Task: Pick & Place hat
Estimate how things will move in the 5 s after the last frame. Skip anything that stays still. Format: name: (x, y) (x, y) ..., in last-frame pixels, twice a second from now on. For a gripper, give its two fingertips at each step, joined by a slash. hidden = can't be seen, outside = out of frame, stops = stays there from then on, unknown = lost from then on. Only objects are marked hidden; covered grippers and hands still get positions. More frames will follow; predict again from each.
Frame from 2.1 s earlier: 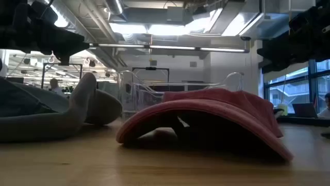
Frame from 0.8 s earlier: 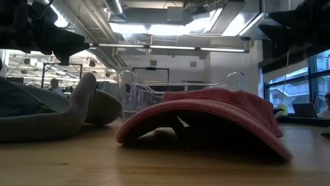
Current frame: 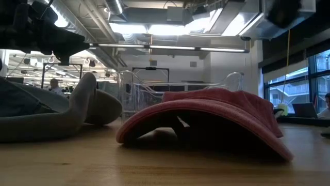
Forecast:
gray baseball cap: (327, 133) (327, 133) (327, 133) (327, 133) (327, 131) (323, 122) (309, 94) (285, 62) (242, 29) (186, 11) (164, 68)
robot's right gripper: (288, 2)/(278, 21) outside outside outside outside outside outside (297, 16)/(295, 17) outside outside (172, 45)/(172, 45)

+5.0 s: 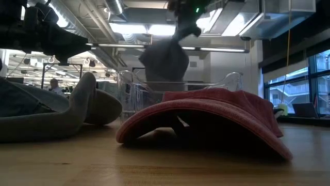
gray baseball cap: (164, 68) (160, 82) (161, 84) (161, 86) stops
gray baseball cap: (253, 111) (253, 111) (253, 111) (253, 111) (253, 111) (253, 111) (253, 111) (253, 111) (253, 111) (251, 107) (255, 74)
robot's left gripper: (91, 48)/(88, 43) (91, 48)/(88, 43) (91, 48)/(88, 43) (91, 48)/(88, 43) (91, 48)/(88, 43) (91, 48)/(88, 42) (91, 48)/(88, 42) (91, 48)/(88, 42) (91, 48)/(88, 42) (91, 48)/(88, 42) (92, 27)/(88, 19)
robot's right gripper: (172, 45)/(172, 45) (167, 60)/(167, 59) (166, 64)/(166, 63) (167, 64)/(167, 61) (190, 47)/(190, 47) (218, 64)/(222, 65) (228, 98)/(232, 97) (230, 107)/(234, 106) (229, 106)/(233, 105) (231, 103)/(231, 103) (245, 57)/(245, 57)

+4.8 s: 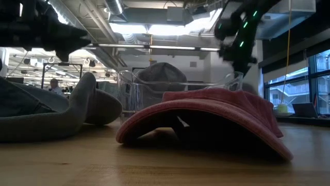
gray baseball cap: (249, 101) (265, 33) (252, 11) (246, 4) (236, 5) (227, 10) (221, 19) (209, 28) (172, 32) (166, 33) (166, 34)
robot's left gripper: (91, 41)/(88, 34) (110, 15)/(107, 7) outside outside outside outside outside outside outside outside outside
robot's right gripper: (238, 81)/(238, 81) (249, 1)/(249, 1) outside outside outside outside outside outside outside outside outside

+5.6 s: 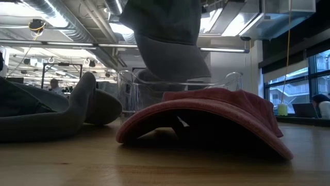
gray baseball cap: (167, 34) (166, 49) (165, 63) (166, 72) (167, 79) (167, 83) stops
robot's left gripper: outside outside (132, 4)/outside (132, 6)/(131, 0) (132, 6)/(130, 1) (130, 10)/(129, 4) (127, 16)/(125, 11) (123, 18)/(121, 13) (123, 21)/(121, 15) (126, 35)/(120, 25) (106, 29)/(81, 29)
robot's right gripper: outside (175, 8)/(175, 8) (174, 34)/(174, 34) (175, 55)/(175, 55) (178, 61)/(179, 60) (178, 61)/(180, 59) (176, 41)/(178, 41) (206, 27)/(207, 30) (234, 43)/(235, 44) (231, 45)/(233, 44) (230, 46)/(232, 45)

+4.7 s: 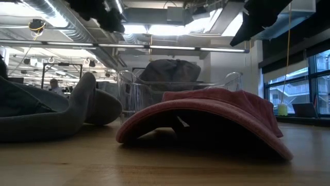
gray baseball cap: (52, 110) (52, 110) (52, 110) (52, 110) (53, 109) (107, 62) (152, 25) (157, 27) (161, 29) (165, 30) (169, 28)
robot's left gripper: (123, 30)/(110, 21) (76, 28)/(36, 26) outside outside outside outside outside outside outside outside outside
robot's right gripper: (231, 45)/(233, 44) (227, 45)/(229, 44) (226, 45)/(229, 45) (227, 45)/(230, 46) (223, 41)/(225, 44) outside outside outside outside outside outside

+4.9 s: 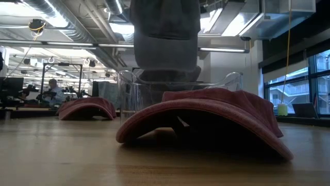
gray baseball cap: (165, 29) (179, 26) (186, 44) (189, 52) (191, 45) (188, 43) (182, 49) (182, 54) (181, 61) (183, 70) (187, 78)
robot's left gripper: outside outside outside (136, 0)/outside (135, 4)/(135, 2) (134, 5)/(135, 3) (134, 5)/(135, 3) (134, 5)/(135, 3) (134, 6)/(135, 4) (132, 12)/(133, 10) (132, 12)/(132, 10)
robot's right gripper: outside outside (193, 23)/(193, 23) (194, 23)/(194, 23) (198, 16)/(198, 16) (195, 12)/(195, 12) (190, 27)/(190, 27) (191, 30)/(191, 30) (192, 33)/(192, 33) (193, 43)/(193, 43) (193, 59)/(193, 59)

